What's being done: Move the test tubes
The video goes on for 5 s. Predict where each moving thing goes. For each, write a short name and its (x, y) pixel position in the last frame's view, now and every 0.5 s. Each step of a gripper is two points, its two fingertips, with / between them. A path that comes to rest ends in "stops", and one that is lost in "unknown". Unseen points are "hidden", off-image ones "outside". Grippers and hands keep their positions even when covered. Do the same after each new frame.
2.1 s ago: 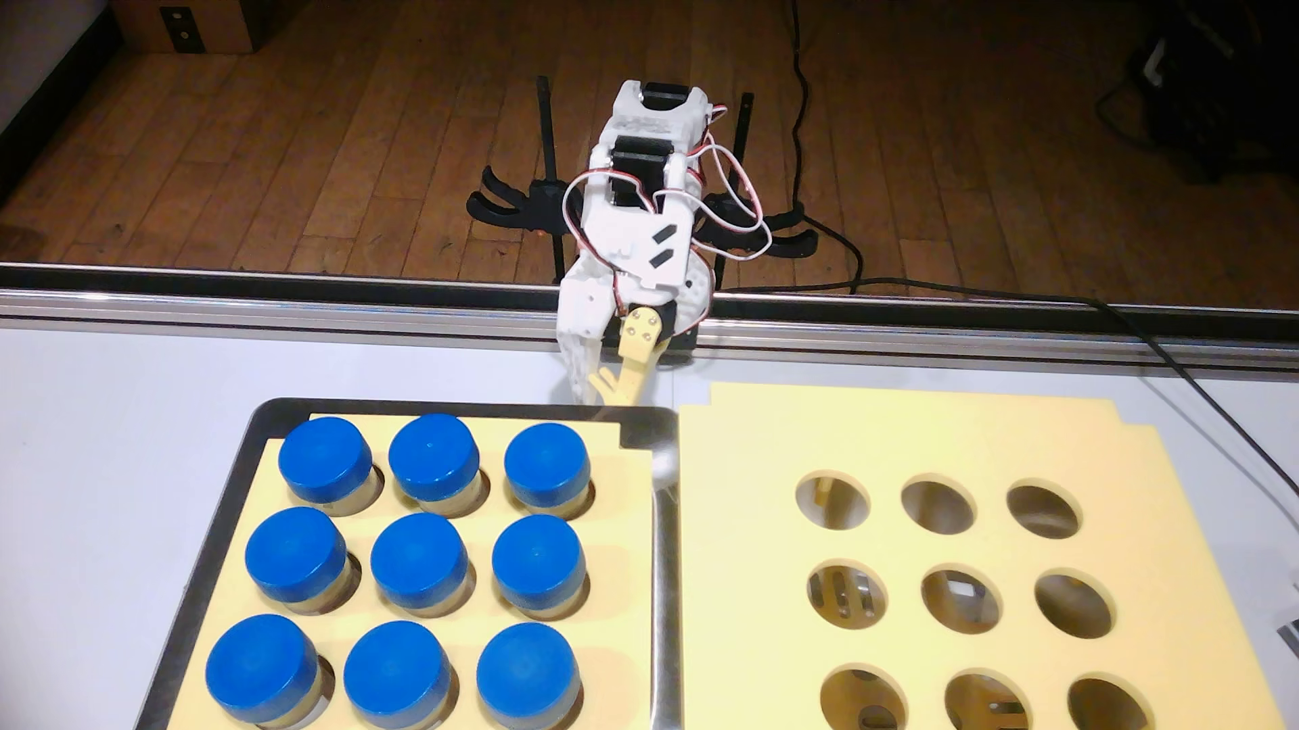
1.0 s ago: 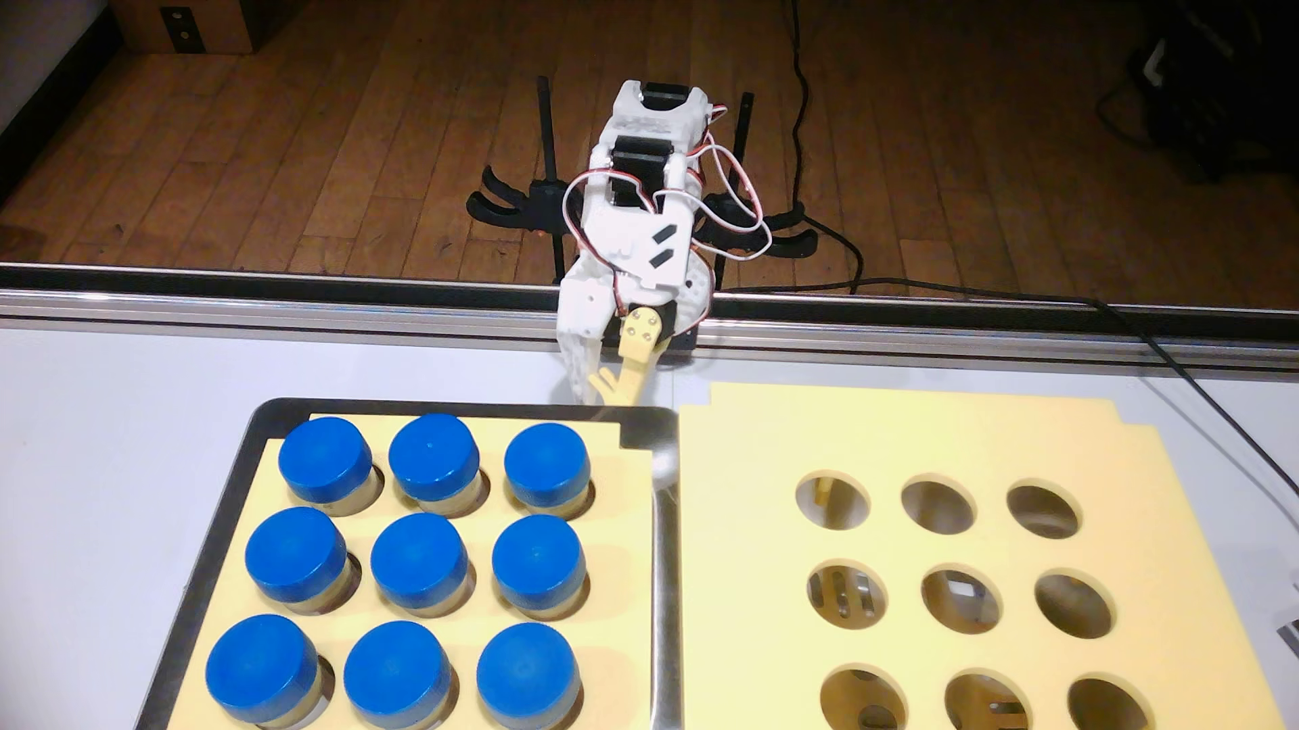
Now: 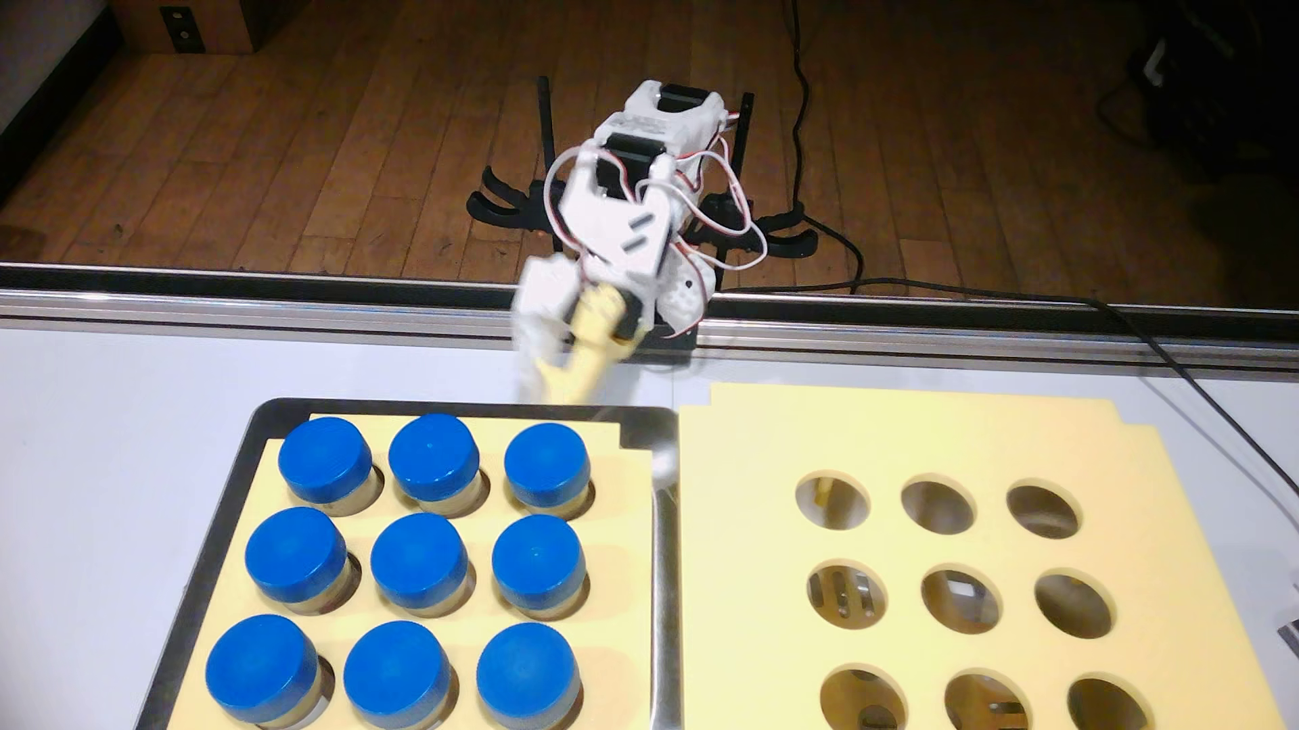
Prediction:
blue-capped test tube: (550, 474) (550, 474) (550, 474) (547, 470) (614, 296) (885, 182) (1107, 427) (1070, 489) (1063, 499) stops
robot gripper: (528, 401)/(556, 408) (498, 231)/(566, 249) (501, 409)/(652, 434) (490, 481)/(600, 509) (487, 474)/(552, 501) outside (1110, 413)/(1186, 389) (1053, 502)/(1148, 457) (828, 434)/(955, 410) (430, 331)/(556, 374) (415, 440)/(519, 489)

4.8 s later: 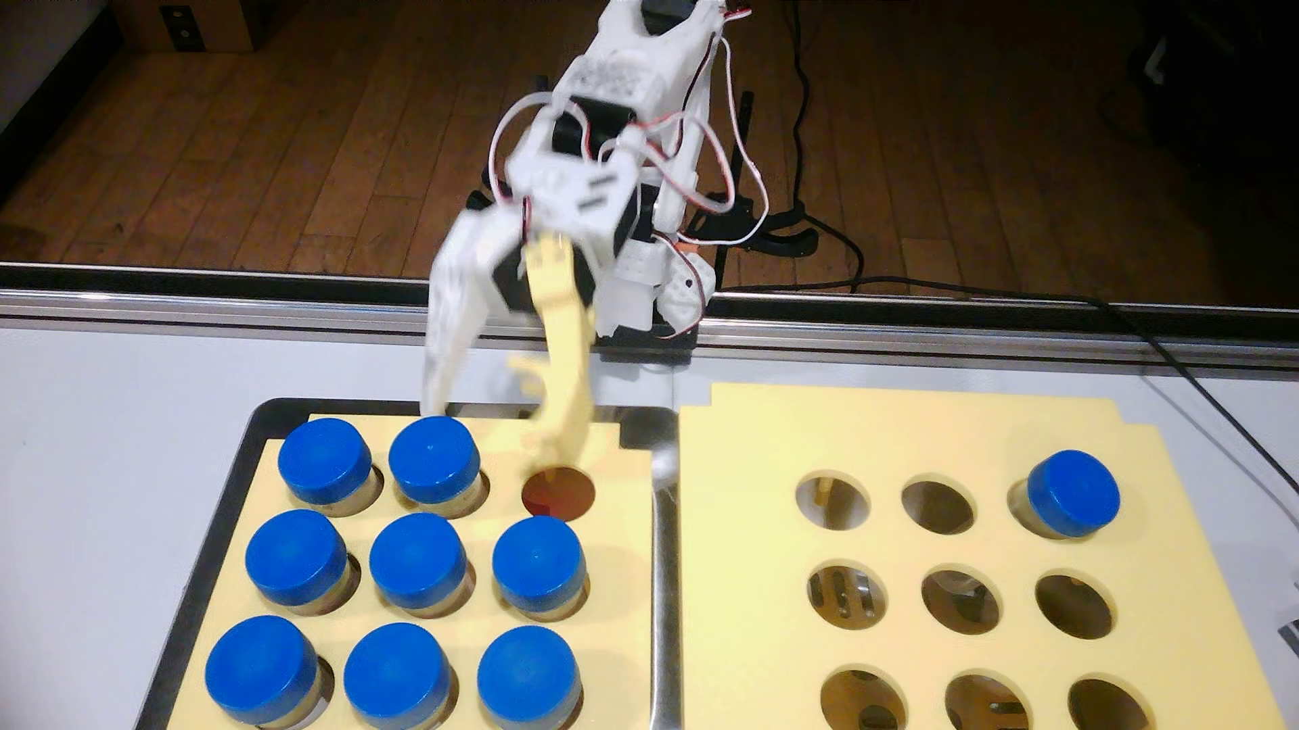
blue-capped test tube: (440, 470) (440, 470) (414, 406) (671, 155) (941, 354) (955, 452) (953, 472) (952, 485) stops
blue-capped test tube: (333, 470) (333, 470) (333, 470) (333, 470) (333, 470) (333, 470) (333, 470) (333, 470) (333, 470) (333, 463) (290, 387)
robot gripper: (430, 422)/(538, 468) (392, 468)/(491, 519) (337, 353)/(406, 395) outside (919, 324)/(1004, 324) (897, 429)/(997, 414) (685, 303)/(856, 312) (436, 265)/(599, 308) (279, 375)/(393, 442) (267, 436)/(347, 496) (199, 300)/(268, 359)

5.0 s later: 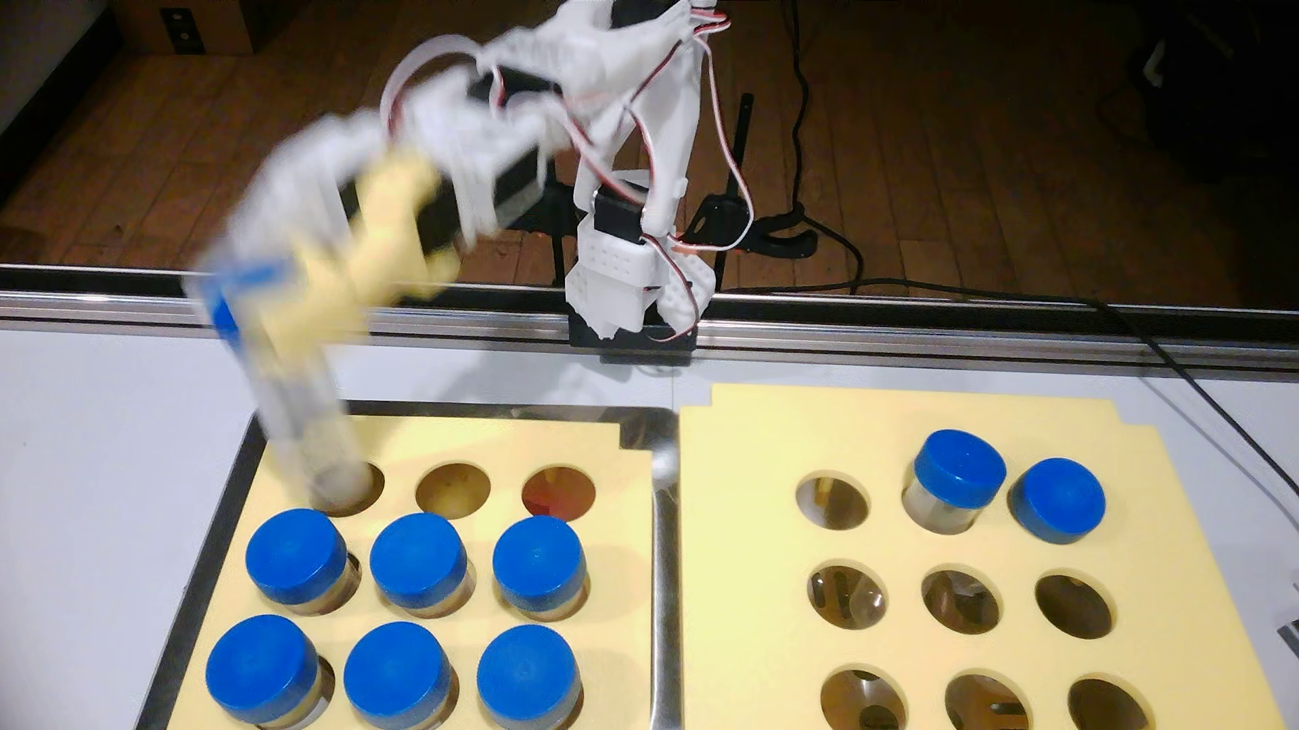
blue-capped test tube: (290, 387) (676, 203) (834, 349) (833, 449) (833, 489) stops
blue-capped test tube: (542, 570) (542, 570) (542, 570) (542, 570) (542, 570) (542, 570) (542, 570) (539, 567) (591, 321) (1043, 336) (1092, 477)
robot gripper: (199, 300)/(268, 359) (615, 81)/(710, 87) (800, 292)/(887, 310) (779, 450)/(891, 452) (638, 485)/(773, 476) (504, 478)/(645, 488) (482, 557)/(628, 586) (479, 577)/(568, 603) (519, 225)/(627, 249) (1017, 239)/(1118, 245) (1088, 441)/(1178, 425)

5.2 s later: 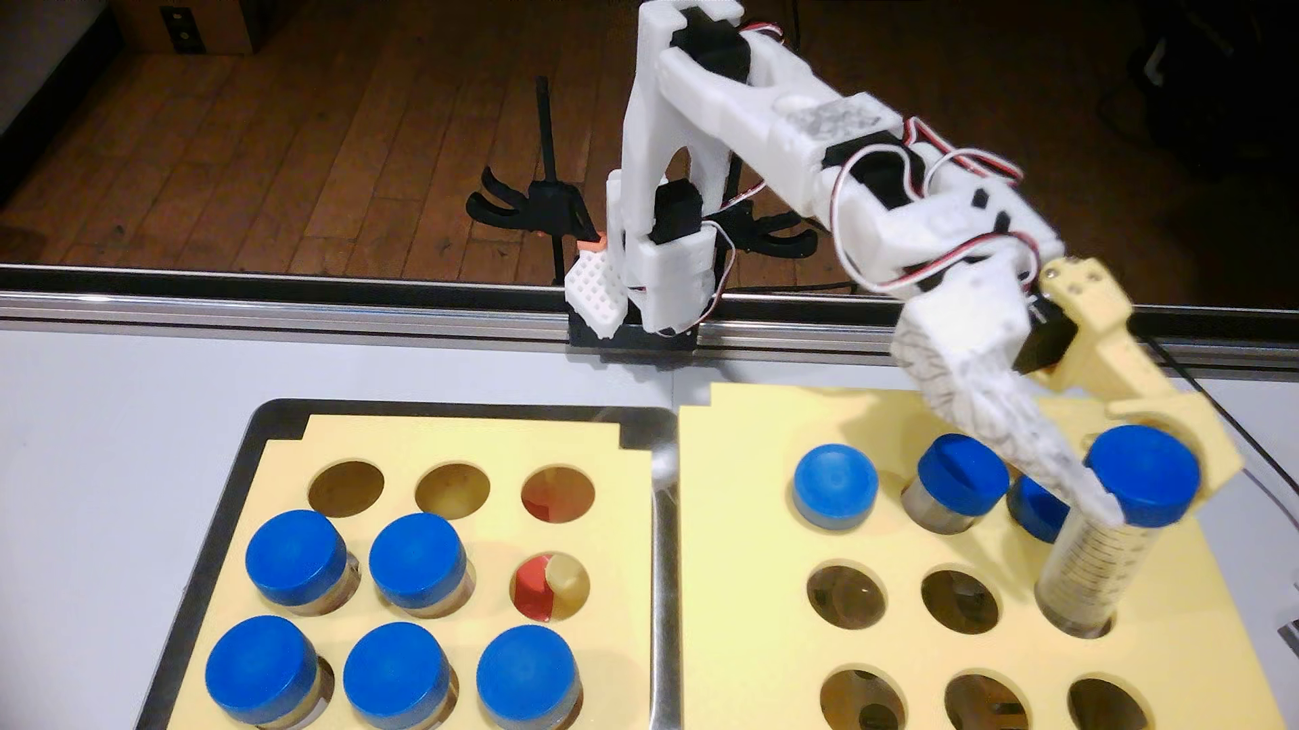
blue-capped test tube: (1112, 533) (1096, 584) stops
blue-capped test tube: (424, 566) (424, 566) (424, 566) (424, 566) (421, 554) (417, 540) (513, 382) (792, 278) (985, 502) (980, 570) (974, 577)
robot gripper: (1116, 521)/(1202, 497) (1110, 616)/(1226, 560) (802, 280)/(1019, 276) (487, 423)/(647, 453) (395, 469)/(519, 506) (359, 490)/(452, 528) (337, 503)/(412, 541) outside (965, 483)/(1057, 477) (831, 537)/(947, 524) (519, 408)/(695, 400)

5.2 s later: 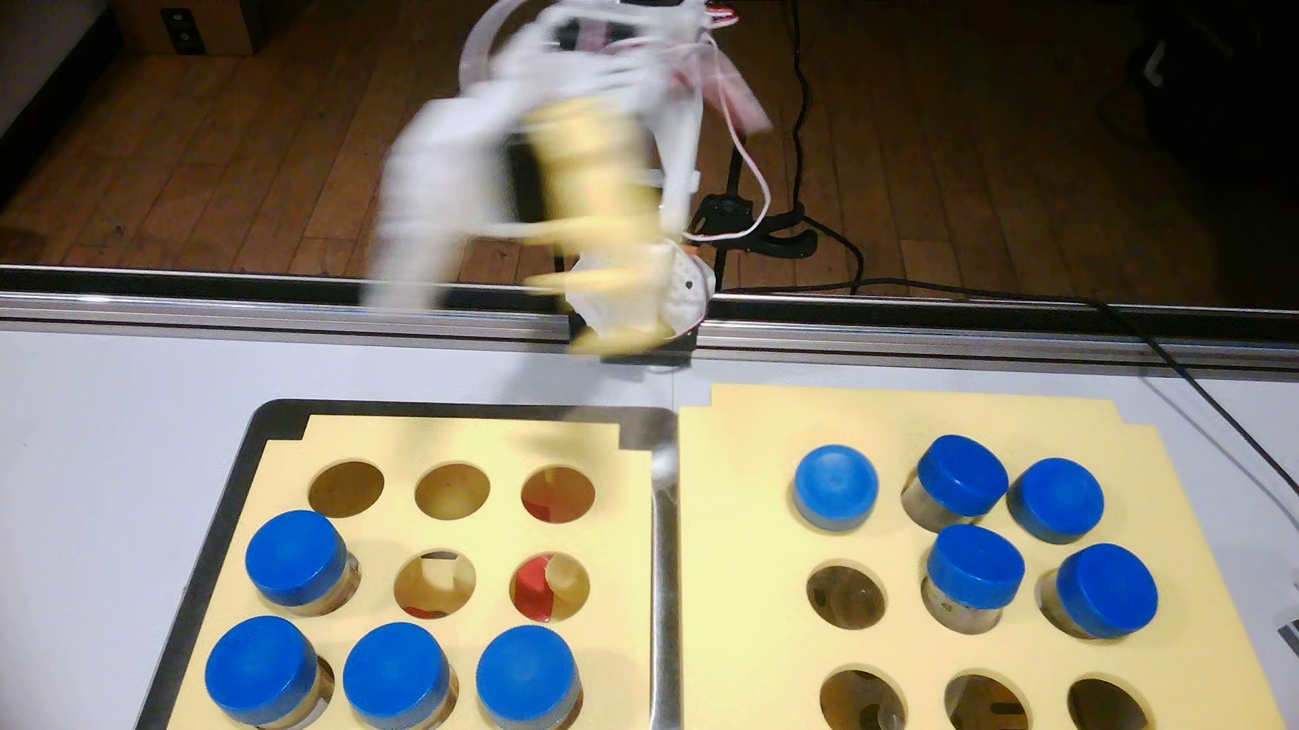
blue-capped test tube: (304, 564) (304, 564) (303, 561) (292, 543) (275, 516) (587, 430) (846, 410) (884, 505) (863, 560) (854, 578) (854, 577)
robot gripper: (394, 357)/(595, 351) (304, 475)/(442, 539) (258, 535)/(353, 599) (227, 511)/(294, 571) (202, 454)/(262, 519) (532, 377)/(608, 412) (809, 375)/(900, 383) (855, 488)/(948, 492) (822, 572)/(927, 570) (765, 597)/(910, 582) (640, 639)/(762, 641)

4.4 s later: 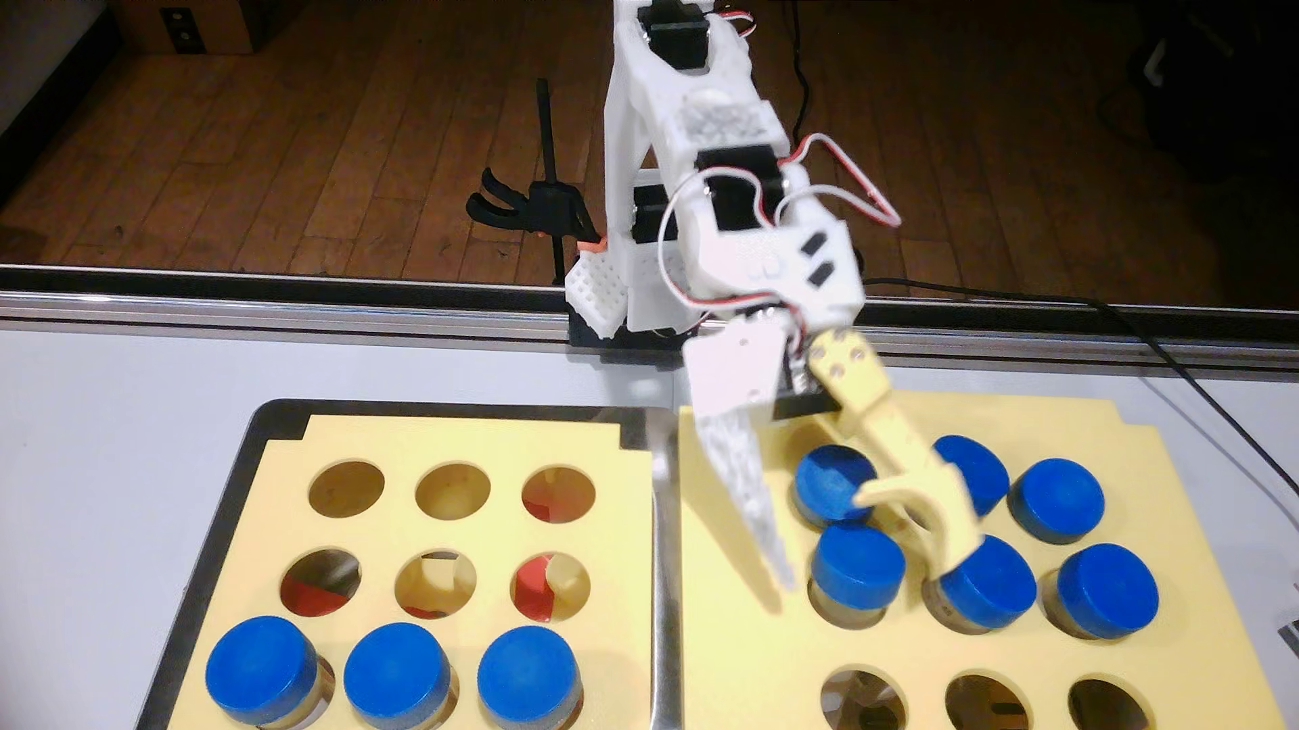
blue-capped test tube: (530, 681) (530, 679) (530, 677) (592, 554) (749, 251) (1228, 479) (1188, 558) (1148, 638) (1125, 686) stops
robot gripper: (790, 588)/(940, 570) (665, 630)/(791, 629) (540, 672)/(643, 688) (522, 532)/(621, 557) (666, 118)/(787, 140) (1224, 414)/(1298, 391) (1140, 532)/(1252, 500) (1057, 651)/(1205, 608) (797, 639)/(959, 620) (438, 561)/(590, 596) (353, 653)/(490, 698)

